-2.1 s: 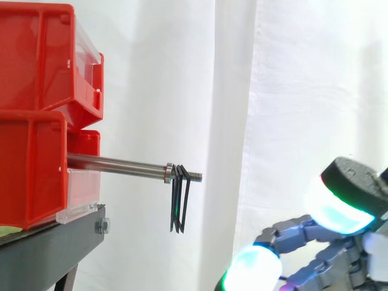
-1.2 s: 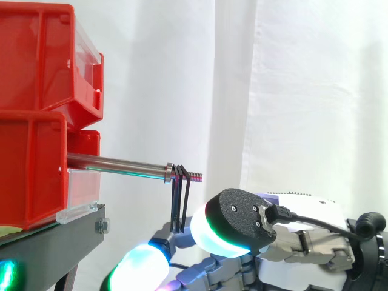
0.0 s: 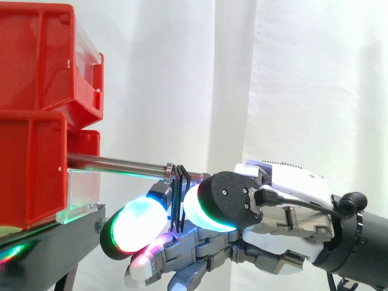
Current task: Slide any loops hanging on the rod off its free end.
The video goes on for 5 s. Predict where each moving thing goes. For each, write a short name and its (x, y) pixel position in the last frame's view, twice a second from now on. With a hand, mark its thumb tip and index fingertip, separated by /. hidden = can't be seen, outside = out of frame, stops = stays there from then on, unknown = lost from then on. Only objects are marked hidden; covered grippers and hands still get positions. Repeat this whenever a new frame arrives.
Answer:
black rectangular loop: (182, 199) (182, 197) (181, 199) (181, 200) (182, 199) (186, 198) (188, 197) stops
five-fingered robot hand: (189, 207)/(156, 222) (186, 205)/(165, 212) (186, 205)/(169, 210) (186, 209)/(171, 213) (185, 212)/(173, 215) (190, 213)/(176, 217) (193, 214)/(177, 218) (192, 216)/(177, 221) (190, 218)/(178, 225) (190, 220)/(180, 227) (191, 221)/(182, 229)

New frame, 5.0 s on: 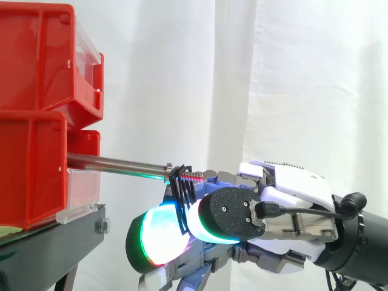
black rectangular loop: (179, 201) (187, 192) (210, 208) (246, 188) (272, 170) (281, 177) (287, 198) (302, 209) (304, 208) (313, 214) (314, 213)
black rectangular loop: (184, 201) (190, 190) (213, 207) (249, 186) (274, 167) (287, 177) (295, 181) (303, 181) (305, 175) stops
black rectangular loop: (190, 198) (195, 189) (221, 202) (253, 185) (282, 168) (294, 178) (305, 182) (315, 184) (316, 184) (323, 187) (323, 187)
five-fingered robot hand: (191, 221)/(182, 229) (206, 207)/(195, 217) (236, 221)/(226, 232) (270, 194)/(260, 204) (298, 181)/(283, 187) (313, 187)/(294, 194) (319, 181)/(304, 190) (327, 175)/(307, 186) (324, 176)/(307, 184) (333, 178)/(308, 184) (326, 173)/(308, 182)

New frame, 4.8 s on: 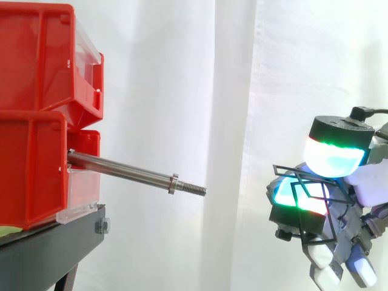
black rectangular loop: (314, 213) (313, 212) (312, 210) (322, 225) hidden hidden hidden hidden hidden hidden hidden
black rectangular loop: (324, 187) (323, 187) (323, 190) (322, 183) (323, 181) (327, 188) (336, 196) (342, 201) (347, 211) (364, 221) (370, 209)
five-fingered robot hand: (326, 172)/(308, 182) (327, 174)/(308, 181) (332, 177)/(308, 180) (323, 170)/(308, 180) (319, 170)/(308, 179) (322, 174)/(310, 181) (331, 181)/(320, 188) (338, 186)/(329, 193) (342, 195)/(335, 203) (356, 206)/(353, 216) (365, 217)/(368, 227)

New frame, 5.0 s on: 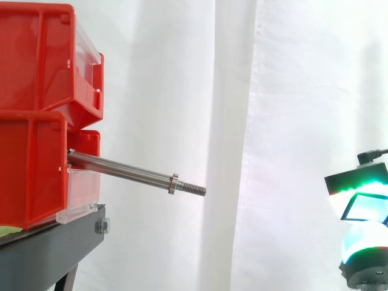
black rectangular loop: (370, 209) (369, 207) (371, 193) (374, 180) (376, 171) (377, 178) (378, 185) (378, 187) (378, 187) (377, 186) (377, 180)
five-fingered robot hand: (365, 217)/(368, 227) (366, 218)/(370, 228) (368, 205)/(374, 213) (370, 191)/(377, 199) (372, 181)/(380, 187) (374, 180)/(380, 188) (375, 180)/(381, 188) (373, 176)/(381, 188) (373, 172)/(381, 187) (377, 174)/(381, 186) (379, 178)/(381, 187)

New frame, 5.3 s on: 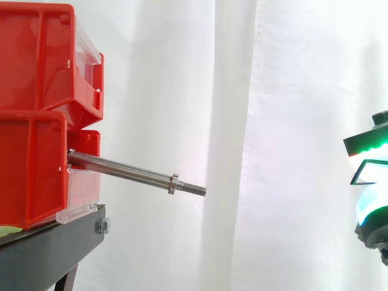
black rectangular loop: (376, 173) (378, 157) (381, 135) (384, 120) (367, 127) (347, 118) (340, 119) (341, 126) (342, 129) stops
five-fingered robot hand: (380, 179)/(380, 188) (381, 164)/(380, 172) (383, 141)/(378, 149) (384, 124)/(373, 131) (368, 130)/(355, 136) (348, 122)/(333, 125) (340, 121)/(325, 124) (340, 126)/(326, 128) stops

